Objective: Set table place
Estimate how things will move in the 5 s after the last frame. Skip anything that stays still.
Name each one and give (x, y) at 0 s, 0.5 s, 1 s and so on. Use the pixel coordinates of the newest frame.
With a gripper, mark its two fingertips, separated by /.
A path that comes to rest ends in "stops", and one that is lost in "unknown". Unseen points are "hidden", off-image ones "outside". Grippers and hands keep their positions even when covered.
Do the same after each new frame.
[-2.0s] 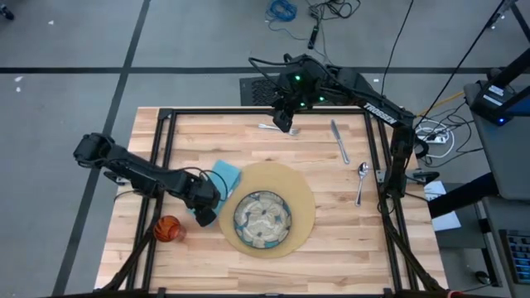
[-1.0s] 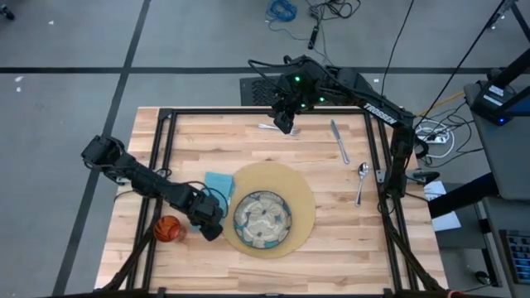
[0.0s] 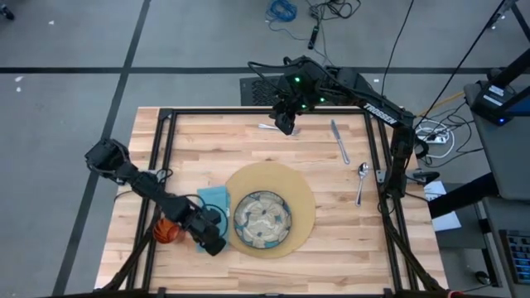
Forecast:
robot's left gripper: (209, 243)/(214, 247) (205, 234)/(210, 239) (220, 170)/(224, 177) (235, 114)/(237, 120) (267, 123)/(267, 129) (275, 126)/(275, 132) (280, 128)/(280, 133) (283, 124)/(285, 128) (268, 123)/(269, 128) (257, 121)/(258, 127) (258, 120)/(258, 125)
robot's right gripper: (271, 116)/(274, 109) (271, 116)/(274, 109) (280, 107)/(283, 99) (303, 139)/(305, 132) (299, 130)/(303, 125) (297, 141)/(300, 137) (295, 142)/(297, 137) (294, 141)/(296, 136) (306, 128)/(310, 128) (299, 133)/(303, 133) (298, 130)/(303, 130)

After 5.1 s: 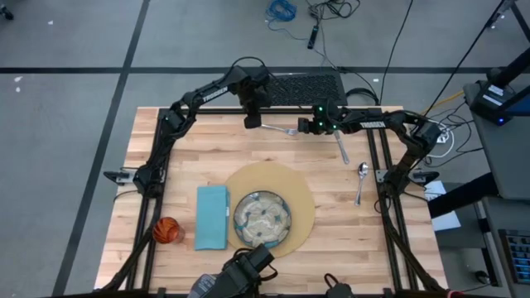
silver fork: (277, 129) (274, 127) (271, 127) (268, 127) (266, 127) (264, 126) (274, 138) (278, 143) (279, 149) (281, 153) (289, 145)
robot's left gripper: (258, 120)/(258, 125) (257, 121)/(257, 126) (256, 121)/(256, 126) (256, 121)/(256, 126) (256, 121)/(256, 126) (256, 121)/(256, 127) (259, 123)/(257, 128) (265, 144)/(263, 147) (276, 136)/(277, 144) (285, 134)/(285, 142) (293, 136)/(293, 144)
robot's right gripper: (298, 129)/(303, 129) (290, 128)/(295, 129) (292, 130)/(294, 131) (287, 126)/(290, 127) (287, 128)/(288, 128) (283, 128)/(283, 128) (294, 136)/(294, 136) (301, 138)/(301, 138) (305, 143)/(305, 143) (307, 140)/(307, 140) (313, 132)/(313, 132)

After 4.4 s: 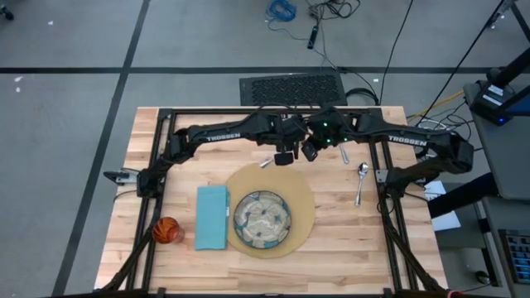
silver fork: (280, 154) (288, 147) (296, 139) (300, 134) (300, 133) (299, 132) (298, 132) (291, 133) (274, 132) (244, 157) (214, 183)
robot's left gripper: (288, 135)/(289, 143) (292, 137)/(293, 145) (296, 135)/(296, 143) (299, 131)/(299, 139) (296, 121)/(297, 129) (296, 123)/(298, 130) (298, 127)/(298, 128) (298, 128)/(298, 128) (279, 128)/(279, 128) (249, 141)/(249, 141) (219, 152)/(219, 152)
robot's right gripper: (303, 143)/(303, 143) (313, 132)/(313, 132) (320, 127)/(320, 127) (321, 128)/(321, 128) (316, 121)/(316, 121) (316, 121)/(316, 121) (316, 121)/(316, 121) (316, 125)/(319, 122) (328, 120)/(335, 113) (335, 121)/(343, 115) (335, 121)/(343, 115)

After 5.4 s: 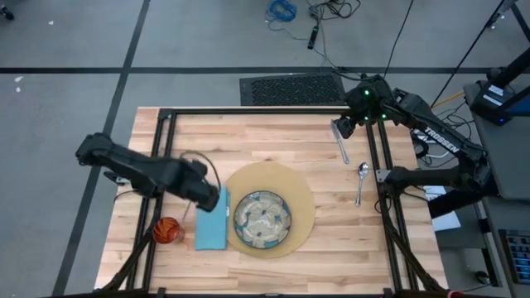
silver fork: (190, 204) (200, 212) (204, 215) (208, 215) stops
robot's left gripper: (197, 191)/(197, 191) (201, 207)/(201, 207) (207, 206)/(207, 206) (212, 207)/(212, 207) (211, 207)/(214, 210) (217, 208)/(220, 211) (205, 187)/(208, 190) (204, 207)/(207, 209) (208, 212)/(211, 215) (209, 210)/(212, 212) (212, 209)/(215, 212)

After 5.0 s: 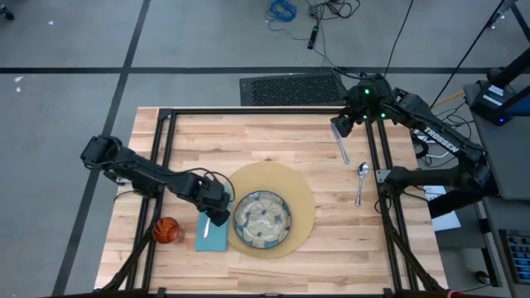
robot's left gripper: (212, 209)/(215, 212) (211, 210)/(214, 213) (211, 211)/(214, 214) (212, 213)/(212, 213) (220, 215)/(220, 215) (210, 220)/(210, 220) (210, 218)/(210, 218) (211, 207)/(211, 207) (212, 211)/(218, 216) (206, 216)/(212, 222) (205, 217)/(210, 223)

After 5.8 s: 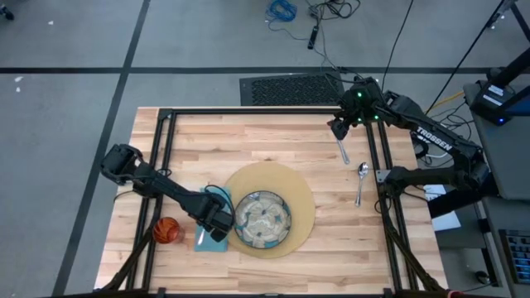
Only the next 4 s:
robot's left gripper: (206, 221)/(208, 223) (208, 219)/(209, 219) (209, 217)/(209, 217) (214, 214)/(214, 214) (211, 215)/(211, 215) (210, 216)/(210, 216) (211, 216)/(212, 216) (210, 216)/(213, 216) (212, 214)/(218, 216)

